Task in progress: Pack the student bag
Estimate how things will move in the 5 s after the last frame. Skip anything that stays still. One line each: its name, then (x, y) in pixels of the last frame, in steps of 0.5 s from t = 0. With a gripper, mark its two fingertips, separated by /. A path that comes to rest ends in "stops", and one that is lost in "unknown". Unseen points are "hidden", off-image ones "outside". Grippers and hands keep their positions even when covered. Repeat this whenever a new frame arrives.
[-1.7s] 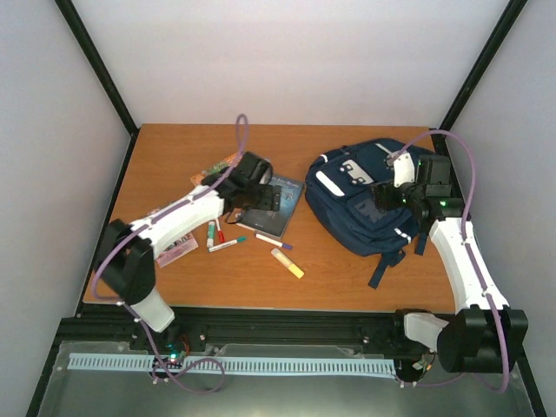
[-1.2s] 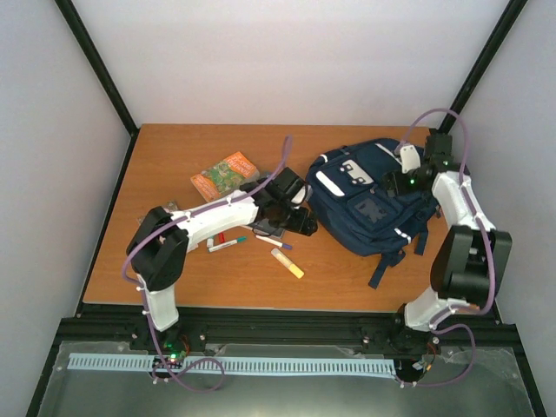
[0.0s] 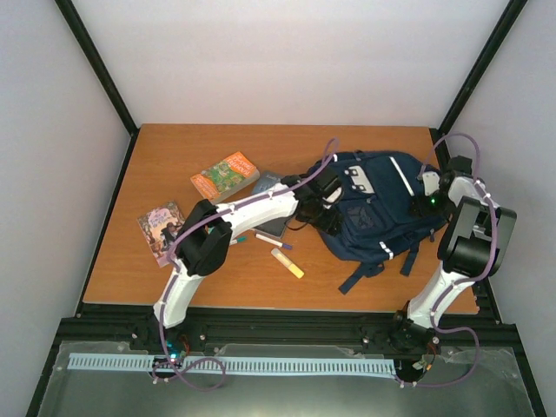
robot's left gripper: (313, 219)/(338, 229) (292, 178)/(318, 182) (288, 205)/(314, 208) (309, 233)/(335, 239) (315, 224)/(342, 230) (305, 191)/(329, 191) (302, 191)/(328, 191) (282, 186)/(312, 189) (242, 195)/(275, 204) (203, 184)/(238, 186) (219, 193)/(247, 192)
robot's right gripper: (409, 214)/(430, 210) (398, 235)/(419, 232) (407, 201)/(430, 196) (411, 170)/(434, 164) (408, 201)/(427, 194) (404, 219)/(422, 215) (405, 220)/(425, 218) (407, 212)/(429, 207) (350, 208)/(370, 193) (320, 192)/(338, 168) (298, 190)/(312, 179)

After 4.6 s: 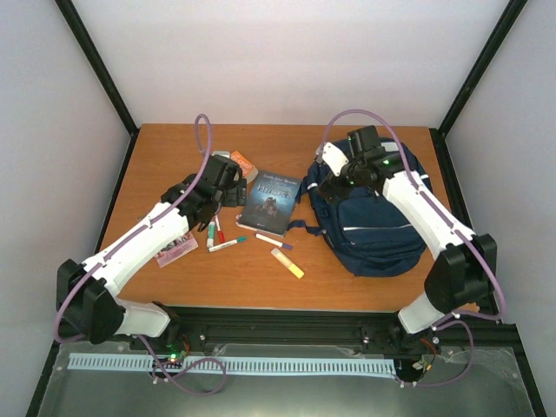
navy blue backpack: (371, 205) (371, 205) (378, 206) (386, 206) (392, 207) stops
dark blue Wuthering Heights book: (269, 203) (269, 203) (269, 203) (269, 203) (269, 203) (269, 203) (269, 203) (269, 203) (274, 203) (277, 199) (279, 197)
robot's left gripper: (204, 184)/(239, 185) (224, 194)/(247, 194) (235, 200)/(257, 199) (238, 207)/(261, 205) (238, 172)/(263, 171) (228, 189)/(251, 181) (234, 202)/(255, 193) (240, 208)/(260, 198) (250, 210)/(267, 197) (255, 205)/(270, 190) (261, 198)/(275, 184)
robot's right gripper: (317, 192)/(335, 168) (296, 193)/(309, 185) (302, 197)/(316, 193) (313, 189)/(326, 185) (313, 157)/(327, 151) (298, 192)/(310, 189) (292, 201)/(303, 199) (290, 203)/(300, 202) stops

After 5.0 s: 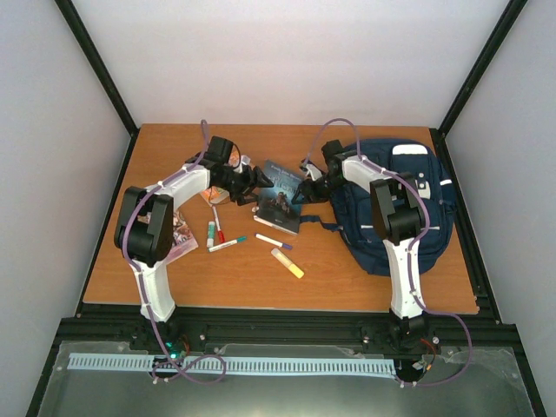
dark blue Wuthering Heights book: (279, 197) (280, 198) (282, 198) (284, 201) (280, 202) (280, 225) (282, 234) (286, 225) (293, 215) (300, 214) (304, 214)
robot's left gripper: (261, 199)/(274, 186) (265, 199)/(276, 190) (271, 202)/(279, 195) (273, 203)/(278, 200) (267, 204)/(271, 203) (260, 235)/(263, 236) (263, 236)/(265, 238) (263, 226)/(268, 232) (266, 227)/(269, 231) (274, 237)/(278, 241) (278, 234)/(279, 235)
robot's right gripper: (292, 204)/(300, 204) (292, 204)/(301, 204) (292, 205)/(300, 205) (293, 205)/(302, 204) (327, 170)/(337, 157) (322, 191)/(322, 170) (301, 207)/(299, 202) (303, 197)/(302, 195) (315, 182)/(314, 181) (315, 179)/(315, 178) (317, 175)/(316, 174)

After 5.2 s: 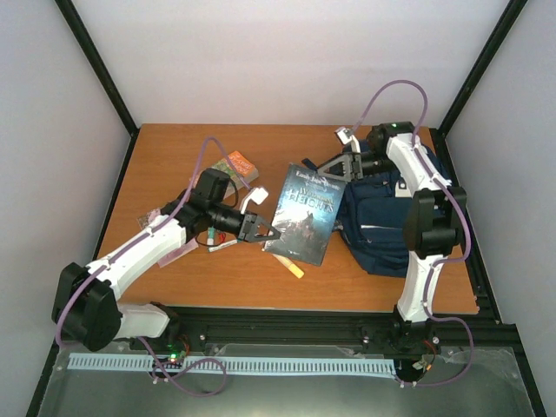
navy blue backpack: (392, 207) (392, 207) (392, 207) (392, 207) (392, 207) (391, 206) (390, 204) (388, 202) (388, 202) (388, 200) (387, 195)
dark blue Wuthering Heights book: (305, 214) (303, 218) (296, 209) (294, 208) (294, 208) (294, 208) (294, 208) (294, 209) (295, 210) (296, 211) (299, 214)
robot's right gripper: (319, 171)/(317, 170) (353, 162)/(353, 160) (369, 192)/(377, 185) (391, 249)/(397, 241) (401, 259)/(407, 248) (401, 257)/(402, 255) (400, 225)/(400, 225) (385, 248)/(385, 248) (382, 256)/(386, 248) (380, 258)/(386, 246) (383, 240)/(384, 239)

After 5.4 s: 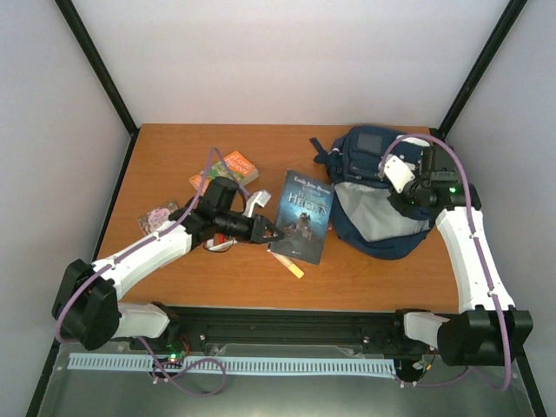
navy blue backpack: (386, 191) (383, 190) (373, 199) (370, 202) (370, 204) (377, 205) (373, 207) (367, 208) stops
dark blue Wuthering Heights book: (302, 216) (333, 247) (356, 235) (358, 234) (358, 226) (364, 219) (357, 223) (351, 226) (345, 225) (342, 221) (343, 220)
robot's left gripper: (281, 237)/(284, 237) (306, 261)/(309, 262) (335, 243)/(338, 242) (335, 245)/(338, 244) (341, 231)/(344, 230) (349, 216)/(351, 215) (340, 225)/(343, 223) (336, 228)/(342, 225) (321, 221)/(334, 219) (319, 214)/(334, 218) (324, 239)/(331, 244)
robot's right gripper: (392, 190)/(392, 190) (384, 182)/(384, 182) (377, 190)/(378, 190) (378, 190)/(378, 189) (370, 192)/(371, 191) (369, 195)/(370, 195) (354, 201)/(354, 200) (350, 211)/(350, 210) (357, 204)/(357, 203) (357, 198)/(358, 197) (356, 197)/(357, 196)

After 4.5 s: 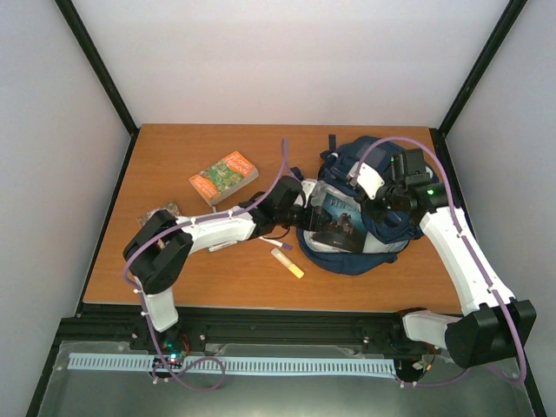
navy blue backpack: (365, 205) (366, 205) (367, 205) (367, 205) (367, 205) (367, 205) (367, 205) (368, 204) (368, 203) (376, 200) (381, 204)
dark blue Wuthering Heights book: (341, 221) (343, 220) (345, 218) (347, 217) (354, 209) (354, 209) (355, 208) hidden hidden hidden hidden
robot's left gripper: (318, 215)/(332, 219) (324, 240)/(330, 245) (315, 247)/(319, 249) (317, 232)/(325, 235) (327, 217)/(339, 221) (322, 219)/(332, 221) (335, 223)/(337, 223) (340, 217)/(343, 218) (324, 226)/(330, 229) (283, 222)/(300, 228) (255, 204)/(279, 207)
robot's right gripper: (357, 198)/(358, 197) (356, 197)/(357, 196) (356, 197)/(356, 197) (352, 200)/(353, 200) (352, 201)/(352, 201) (352, 201)/(352, 201) (351, 201)/(351, 201) (350, 204)/(350, 203) (354, 205)/(355, 205) (359, 211)/(359, 211) (372, 234)/(372, 234)

